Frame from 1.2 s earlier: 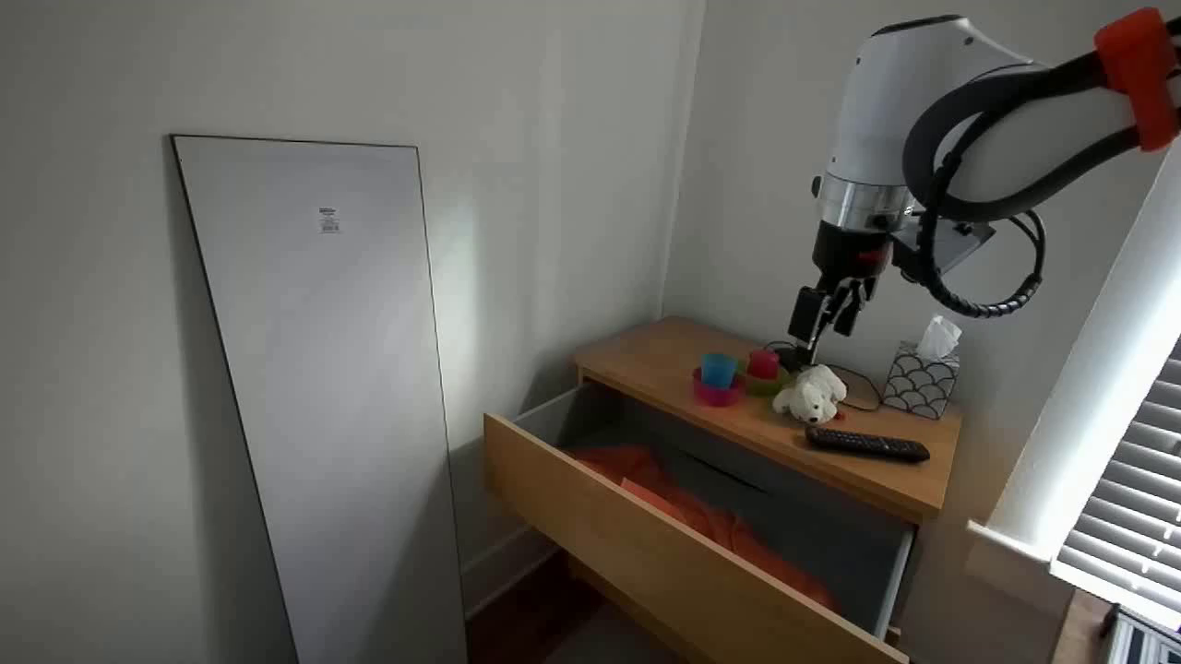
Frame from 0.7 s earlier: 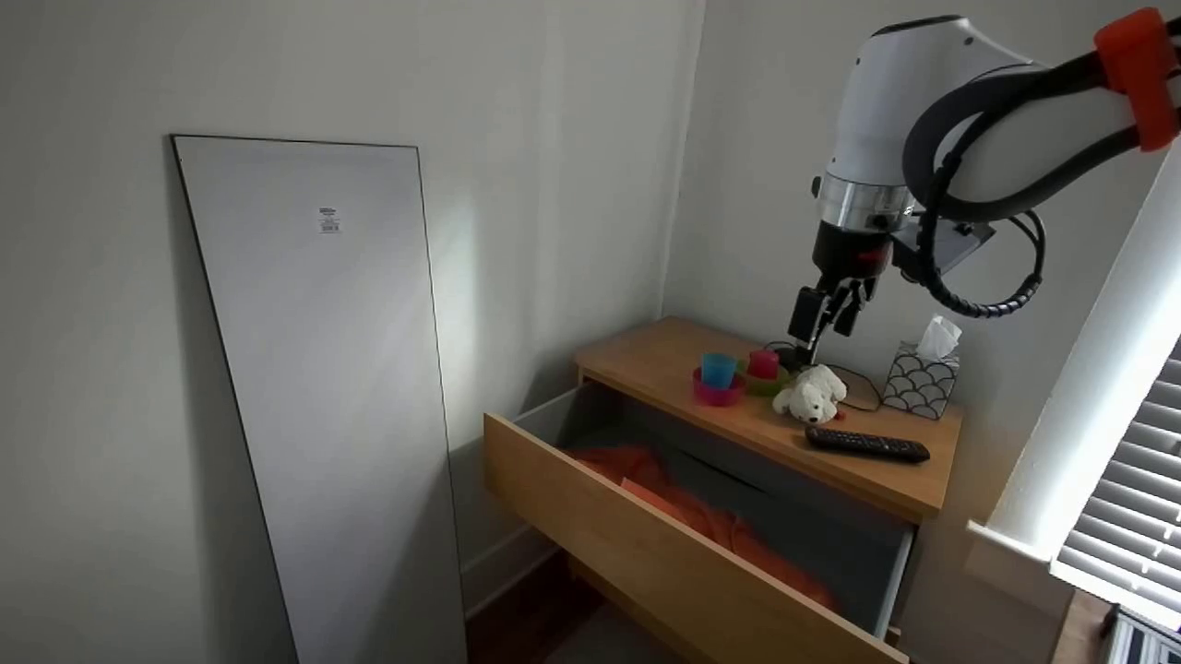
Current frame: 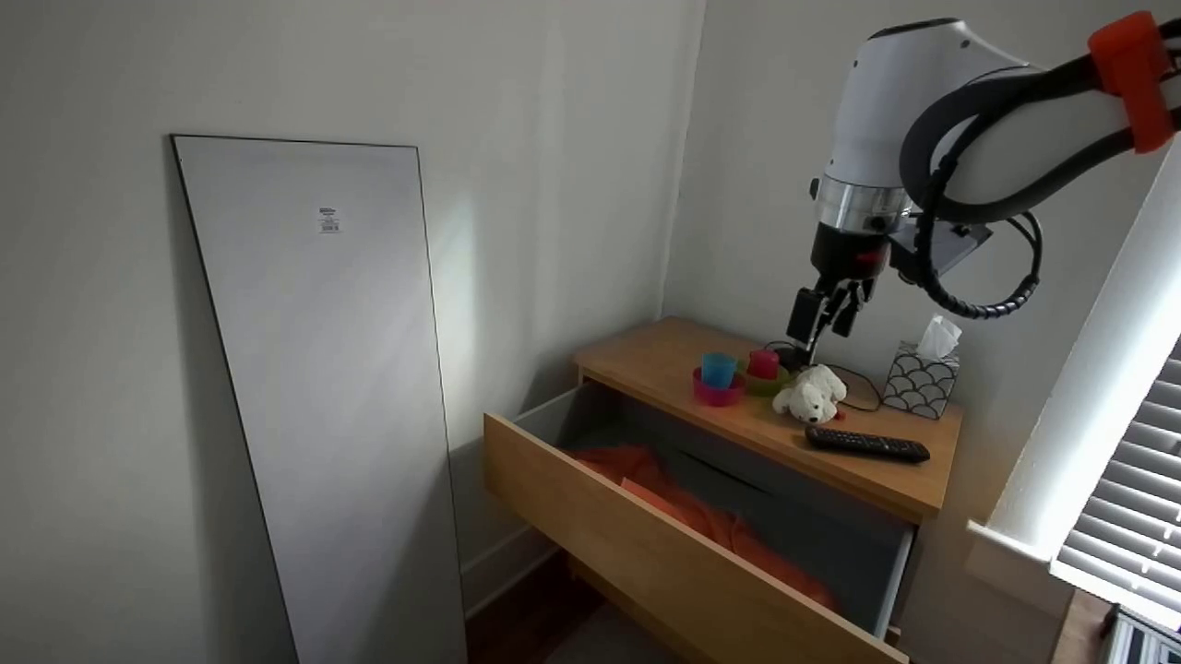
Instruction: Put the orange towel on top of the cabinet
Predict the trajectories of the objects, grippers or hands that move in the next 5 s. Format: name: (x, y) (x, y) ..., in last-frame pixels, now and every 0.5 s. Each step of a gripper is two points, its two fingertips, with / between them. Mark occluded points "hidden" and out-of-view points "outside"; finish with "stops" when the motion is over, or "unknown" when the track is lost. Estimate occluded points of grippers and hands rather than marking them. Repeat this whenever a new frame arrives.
orange towel: (679, 520) (679, 520) (679, 520) (679, 520) (679, 520) (679, 520) (679, 520) (679, 520) (668, 513) (644, 499) (602, 452)
gripper: (838, 333)/(803, 360) (786, 380)/(755, 405) (755, 428)/(727, 449) (744, 458)/(716, 479) (743, 463)/(715, 484) (742, 506)/(713, 525) (733, 526)/(704, 545) (721, 538)/(697, 555) (705, 544)/(696, 552) (674, 524)/(668, 529) (610, 426)/(603, 429)

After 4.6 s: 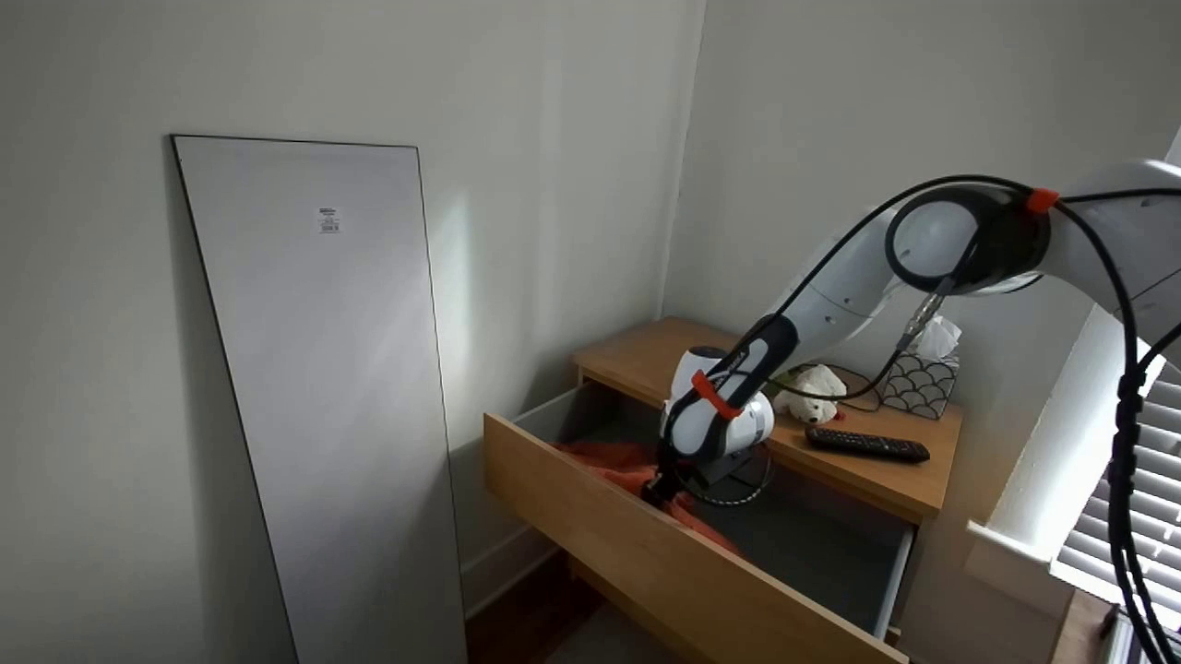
orange towel: (633, 492) (595, 442) (561, 373) (576, 299) (638, 272) (674, 270) (675, 302) (668, 334) stops
gripper: (661, 510)/(655, 514) (600, 403)/(593, 406) (570, 294)/(562, 294) (599, 207)/(591, 205) (668, 168)/(660, 164) (698, 193)/(691, 189) (696, 240)/(682, 234) (700, 253)/(668, 242) (701, 282)/(665, 274) (732, 334)/(692, 336) (772, 374)/(732, 383)

